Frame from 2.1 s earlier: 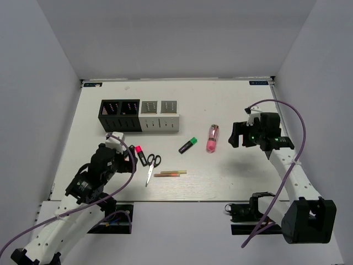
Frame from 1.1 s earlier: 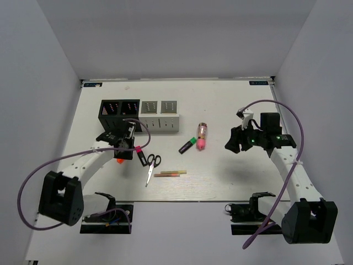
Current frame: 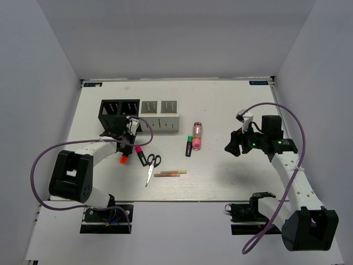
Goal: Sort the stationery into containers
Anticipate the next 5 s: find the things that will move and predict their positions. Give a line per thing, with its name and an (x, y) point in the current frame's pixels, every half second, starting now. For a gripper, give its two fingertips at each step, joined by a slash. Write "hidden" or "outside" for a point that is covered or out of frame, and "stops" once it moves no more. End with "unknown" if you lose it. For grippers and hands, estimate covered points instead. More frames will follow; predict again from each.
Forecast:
orange-capped highlighter: (126, 153) (128, 146) (113, 115) (108, 102) (110, 105) hidden hidden hidden hidden hidden hidden
robot's left gripper: (126, 150)/(131, 151) (127, 142)/(132, 142) (110, 106)/(114, 105) (102, 93)/(107, 92) (101, 99)/(112, 96) (122, 102)/(131, 99) (139, 162)/(150, 160) (134, 162)/(142, 160) (136, 154)/(144, 151) (135, 153)/(139, 151) (134, 137)/(140, 136)

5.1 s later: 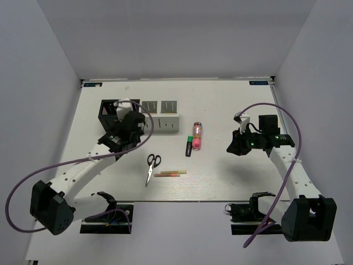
pink-capped highlighter: hidden hidden (101, 95) hidden hidden (110, 112) stops
clear tube with pink cap: (197, 136) (197, 136) (197, 136) (197, 136) (197, 136) (197, 136) (197, 136) (197, 136) (204, 136) (220, 138) (237, 140)
robot's left gripper: (131, 128)/(136, 126) (108, 94)/(113, 93) (97, 96)/(102, 95) (101, 100)/(106, 99) (102, 103)/(112, 100) (124, 113)/(135, 112) (134, 162)/(134, 162) (137, 166)/(138, 166) stops
robot's right gripper: (227, 150)/(229, 148) (224, 152)/(230, 147) (223, 153)/(231, 148) (223, 153)/(231, 148) (224, 153)/(230, 148) (206, 141)/(212, 136) (187, 139)/(187, 139) (188, 143)/(188, 143) (193, 142)/(193, 142) (187, 144)/(194, 142) (183, 140)/(191, 138)

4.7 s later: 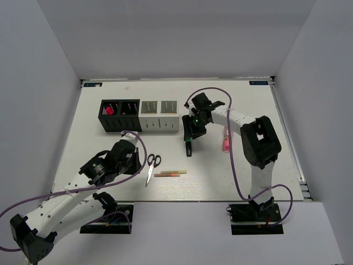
clear tube with pink cap: (227, 139) (244, 141) (255, 145) (262, 148) (265, 149) (260, 146) (253, 144) (246, 142) (238, 140) (228, 138) (218, 137)
robot's left gripper: (139, 166)/(140, 166) (138, 166)/(140, 166) (137, 166)/(139, 166) (139, 167)/(140, 168) (140, 169)/(141, 169) (140, 169)/(141, 169) (137, 169)/(144, 170) (140, 168)/(148, 170) (141, 168)/(145, 169) (136, 168)/(141, 169) (134, 168)/(139, 169)
robot's right gripper: (185, 140)/(192, 138) (183, 140)/(191, 138) (213, 116)/(213, 116) (268, 135)/(268, 135) (281, 149)/(281, 149) (278, 149)/(278, 149) (231, 118)/(232, 118) (208, 146)/(207, 131) (207, 143)/(202, 133) (203, 142)/(196, 133) (204, 150)/(197, 143)

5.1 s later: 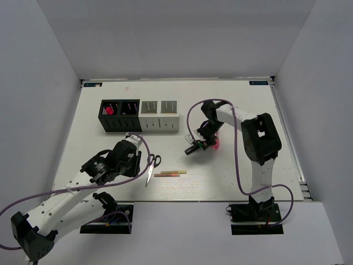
green-capped highlighter: (195, 147) (196, 149) (195, 148) (195, 145) (190, 131) (158, 100) (132, 105) (119, 101) (117, 103) (116, 105) (116, 106)
robot's left gripper: (134, 168)/(139, 169) (132, 168)/(138, 169) (129, 169)/(134, 170) (127, 167)/(132, 168) (123, 163)/(128, 164) (112, 154)/(118, 155) (106, 151)/(113, 150) (87, 149)/(94, 147) (84, 150)/(90, 148) stops
robot's right gripper: (203, 150)/(197, 143) (204, 148)/(201, 145) (203, 148)/(201, 145) (203, 146)/(201, 142) (198, 132)/(197, 129) (167, 101)/(166, 96) (137, 101)/(136, 96) (126, 100)/(124, 96) (120, 101)/(118, 98) stops

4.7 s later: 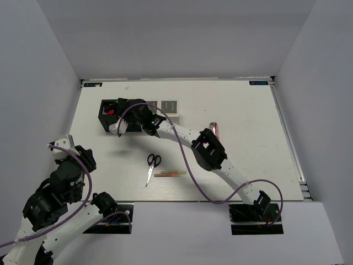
green-capped highlighter: (116, 105) (115, 106) (114, 109) (113, 112) (114, 112) (114, 112) (114, 112) (114, 112) (114, 112) hidden hidden
black-handled scissors: (152, 167) (152, 167) (152, 167) (152, 167) (152, 167) (152, 167) (152, 167) (152, 167) (149, 168) (139, 128) (128, 94)
robot's left gripper: (83, 151)/(90, 149) (82, 153)/(89, 151) (81, 154)/(88, 152) (87, 152)/(87, 152) (123, 150)/(136, 152) (154, 158)/(156, 159) (145, 157)/(150, 157) (146, 159)/(149, 159) (146, 159)/(146, 159) (141, 123)/(141, 123) (117, 84)/(117, 84)
robot's right gripper: (122, 102)/(119, 99) (120, 103)/(118, 101) (119, 104)/(116, 101) (124, 104)/(124, 104) (176, 92)/(176, 92) (214, 138)/(221, 133) (214, 137)/(221, 133) (215, 136)/(223, 132) (217, 134)/(225, 131) (219, 133)/(220, 133) (214, 140)/(214, 140)

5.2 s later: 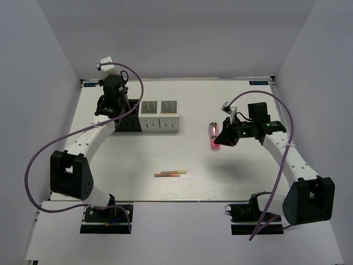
black-handled scissors: (124, 86) (127, 99) hidden hidden hidden (129, 110) stops
clear tube with pink cap: (215, 136) (215, 136) (215, 136) (215, 136) (215, 137) (216, 137) (208, 133) (187, 101) (164, 91) (150, 98) (149, 100)
robot's left gripper: (114, 79)/(114, 79) (114, 90)/(121, 87) (120, 90)/(120, 90) (124, 130)/(138, 131) (123, 159)/(137, 161) stops
robot's right gripper: (214, 141)/(214, 141) (211, 144)/(220, 135) (220, 130)/(225, 128) (212, 117)/(225, 114) (206, 129)/(219, 126) (211, 133)/(219, 131) (204, 132)/(212, 131) (182, 93)/(189, 88) (158, 82)/(165, 78) (145, 93)/(151, 88) (143, 98)/(150, 89)

